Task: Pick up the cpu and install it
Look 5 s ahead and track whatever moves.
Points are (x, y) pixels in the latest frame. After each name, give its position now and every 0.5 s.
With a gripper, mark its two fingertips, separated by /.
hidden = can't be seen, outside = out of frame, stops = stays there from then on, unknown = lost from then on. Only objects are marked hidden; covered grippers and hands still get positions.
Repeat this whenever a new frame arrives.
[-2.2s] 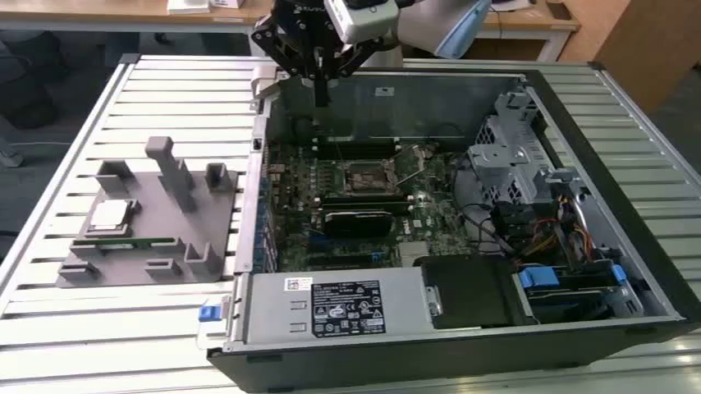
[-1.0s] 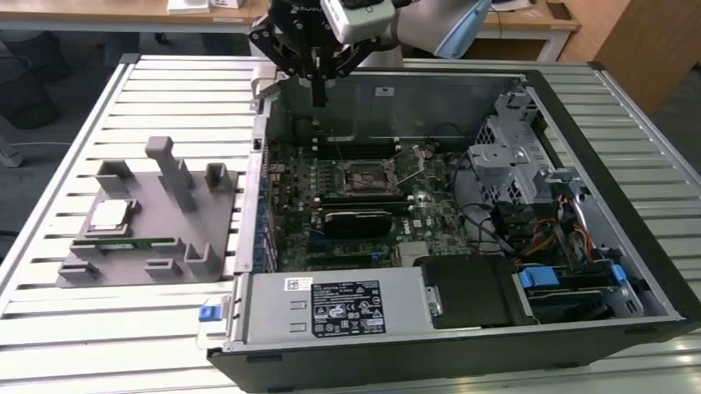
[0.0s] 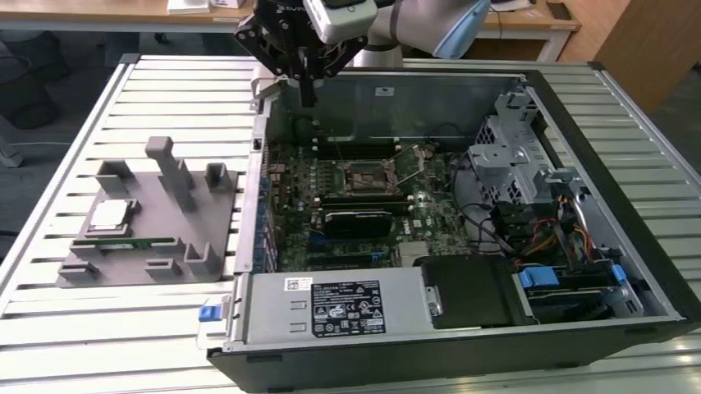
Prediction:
gripper: (311, 109)/(310, 109) (307, 109)/(306, 109) (304, 109)/(304, 109) (302, 109)/(301, 109) (299, 109)/(299, 109) (297, 109)/(296, 109) (295, 109)/(294, 109) (293, 109)/(293, 109) (291, 109)/(290, 109) stops

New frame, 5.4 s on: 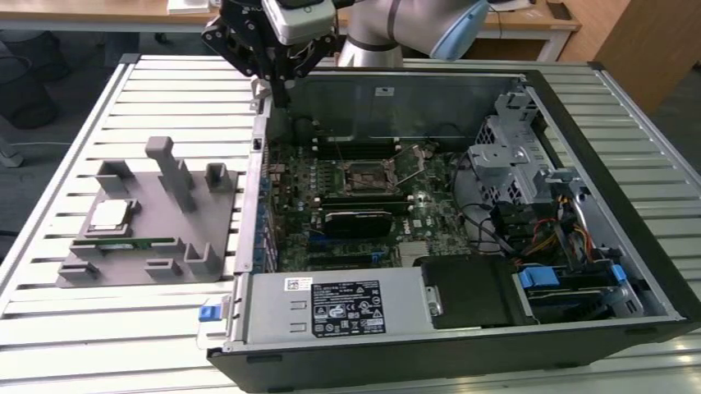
gripper: (285, 110)/(284, 110) (283, 110)/(282, 110) (281, 110)/(280, 110) (279, 110)/(278, 110) (276, 111)/(276, 111) (272, 111)/(272, 111) (269, 111)/(268, 111) (266, 111)/(266, 111) (263, 112)/(263, 112) stops

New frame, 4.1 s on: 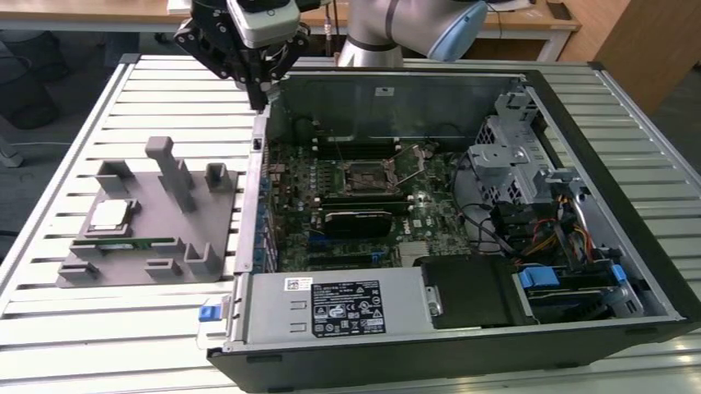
gripper: (263, 112)/(262, 112) (260, 112)/(260, 112) (258, 112)/(257, 112) (254, 113)/(254, 113) (248, 113)/(247, 113) (240, 113)/(239, 113) (235, 114)/(235, 114) (232, 114)/(231, 114) (229, 115)/(228, 115) stops

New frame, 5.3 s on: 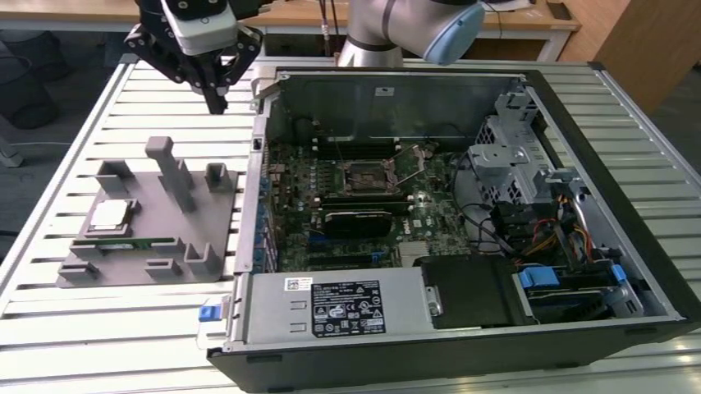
gripper: (223, 116)/(223, 116) (221, 116)/(221, 116) (219, 117)/(219, 117) (217, 117)/(216, 117) (214, 118)/(214, 118) (212, 118)/(212, 118) (210, 118)/(209, 118) (208, 119)/(207, 119) (205, 119)/(205, 119) stops

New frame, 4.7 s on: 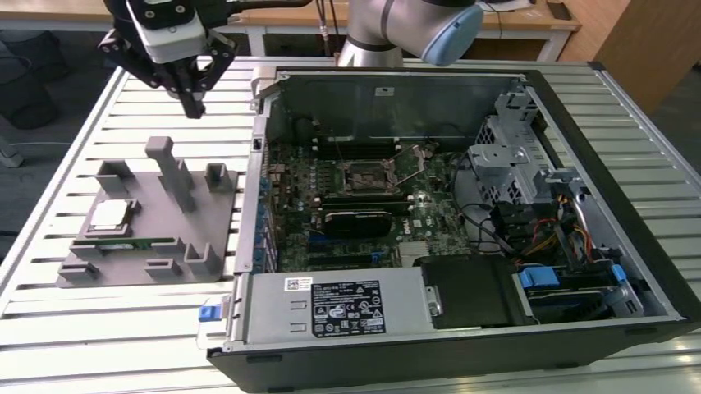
gripper: (202, 120)/(201, 120) (199, 120)/(198, 120) (196, 121)/(196, 121) (194, 121)/(193, 121) (191, 122)/(191, 122) (189, 122)/(188, 122) (186, 123)/(185, 123) (181, 123)/(181, 123) (171, 124)/(171, 124) (162, 126)/(161, 126) (155, 128)/(155, 128)

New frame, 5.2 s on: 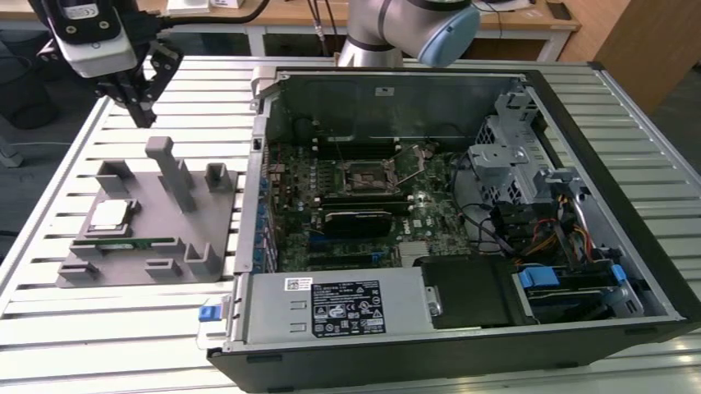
gripper: (153, 128)/(152, 128) (148, 130)/(148, 130) (144, 131)/(144, 131) (141, 131)/(141, 131) (139, 132)/(138, 132) (137, 133)/(137, 133) (136, 134)/(135, 134) (135, 135)/(134, 135) (131, 137)/(131, 136) (124, 140)/(123, 140) (104, 141)/(104, 141)

